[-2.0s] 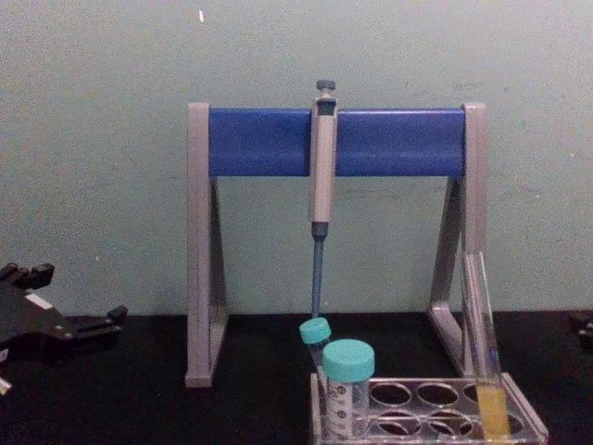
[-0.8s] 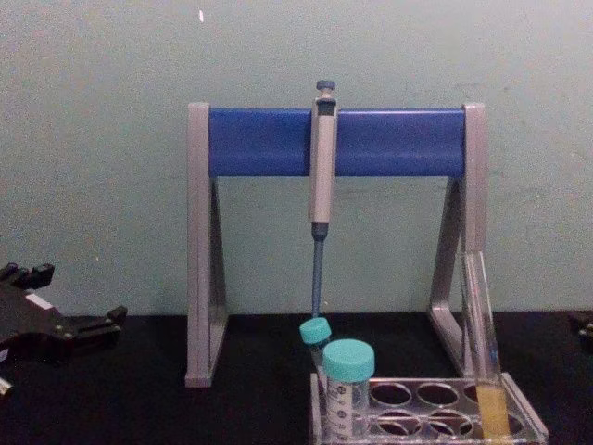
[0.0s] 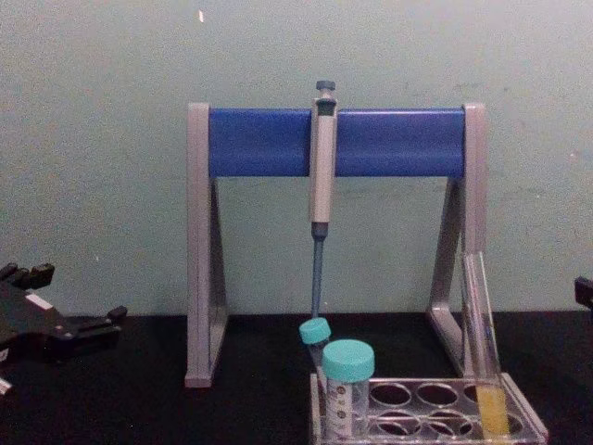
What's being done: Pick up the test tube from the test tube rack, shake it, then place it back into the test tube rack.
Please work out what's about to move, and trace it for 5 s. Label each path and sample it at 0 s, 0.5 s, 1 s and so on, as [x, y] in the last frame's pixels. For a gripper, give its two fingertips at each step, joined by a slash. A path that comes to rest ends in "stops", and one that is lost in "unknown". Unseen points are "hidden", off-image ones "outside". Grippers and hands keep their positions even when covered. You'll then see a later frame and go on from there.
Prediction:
glass test tube with yellow liquid: [485, 358] [485, 358] [485, 358] [485, 358] [485, 358] [485, 358] [485, 358] [490, 357] [496, 356] [497, 356] [496, 348]
robot's right gripper: [581, 285]/outside [573, 293]/outside [504, 307]/[563, 258] [475, 310]/[530, 274] [460, 317]/[511, 284] [447, 325]/[497, 291] [446, 327]/[495, 293] [451, 321]/[488, 296] [465, 313]/[479, 303] stops

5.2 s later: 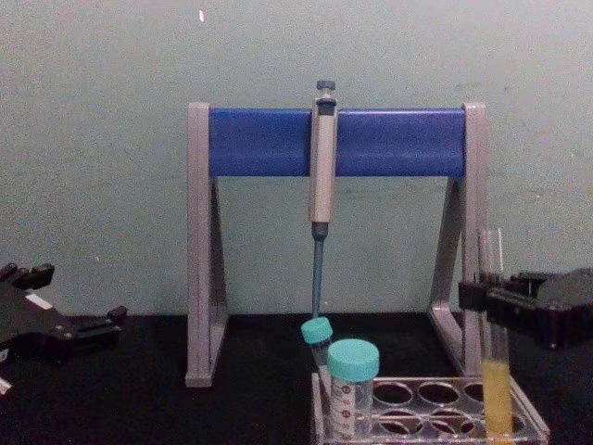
glass test tube with yellow liquid: [495, 343] [504, 270] [495, 221] [469, 215] [444, 210] [469, 221] [509, 217] [467, 223] [506, 244] [482, 207] [496, 207]
robot's right gripper: [464, 291]/[476, 283] [481, 202]/[494, 196] [476, 163]/[490, 158] [464, 157]/[478, 152] [426, 148]/[440, 143] [473, 181]/[486, 175] [488, 158]/[502, 153] [439, 154]/[451, 150] [480, 190]/[492, 184] [464, 138]/[478, 133] [447, 143]/[458, 140]

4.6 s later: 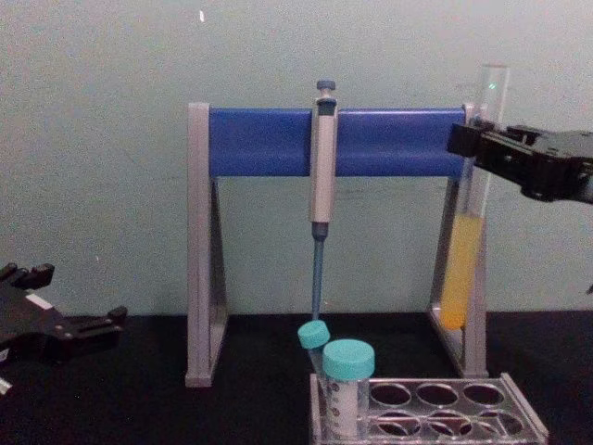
glass test tube with yellow liquid: [473, 197] [502, 210] [516, 218] [471, 203] [465, 220] [501, 253] [505, 276] [508, 299] [506, 314] [503, 330] [500, 345]
robot's right gripper: [455, 134]/[468, 130] [457, 160]/[468, 156] [501, 151]/[515, 145] [450, 135]/[464, 132] [444, 153]/[456, 148] [475, 185]/[487, 178] [480, 223]/[493, 215] [481, 238]/[493, 230] [478, 250]/[491, 243] [475, 276]/[487, 268] [470, 302]/[482, 294]

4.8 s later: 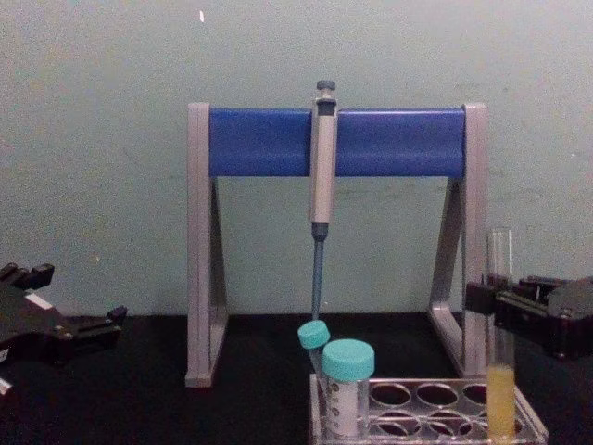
glass test tube with yellow liquid: [500, 343] [499, 348] [497, 353] [495, 358] [486, 358] stops
robot's right gripper: [472, 292]/[484, 284] [467, 312]/[479, 304] [465, 315]/[477, 307] [466, 315]/[477, 307] [460, 318]/[479, 306] [448, 325]/[488, 299] [446, 328]/[493, 296] [446, 303]/[495, 268] [513, 201]/[577, 177] [579, 270]/outside [572, 323]/outside

